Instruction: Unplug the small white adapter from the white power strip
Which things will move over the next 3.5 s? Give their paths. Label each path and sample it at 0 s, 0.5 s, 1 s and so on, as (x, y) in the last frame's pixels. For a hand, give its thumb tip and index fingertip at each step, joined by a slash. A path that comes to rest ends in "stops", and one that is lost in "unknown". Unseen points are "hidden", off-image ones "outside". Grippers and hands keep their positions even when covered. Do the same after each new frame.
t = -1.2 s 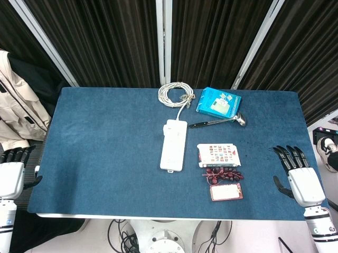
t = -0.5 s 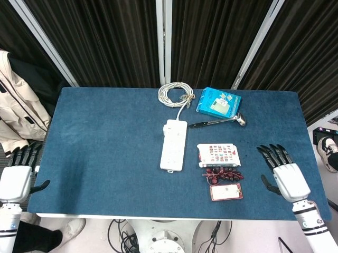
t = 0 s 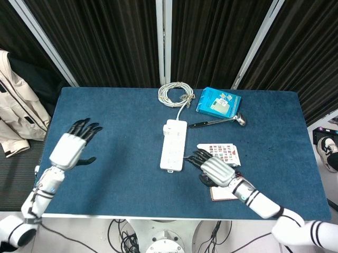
small white adapter: (167, 130) (167, 130) (167, 130) (167, 130) hidden hidden (162, 121) (149, 126)
left robot hand: (96, 158)/(102, 128) (148, 140)/(162, 118) (163, 139)/(177, 122) (166, 137)/(179, 124) (170, 135)/(179, 126) (169, 133)/(176, 124) (162, 126)/(168, 117) (140, 134)/(153, 111)
right robot hand: (200, 176)/(185, 159) (181, 172)/(165, 157) (178, 172)/(163, 157) (178, 172)/(164, 157) (178, 172)/(163, 157) (179, 172)/(164, 157) (180, 171)/(166, 156) (190, 169)/(176, 148)

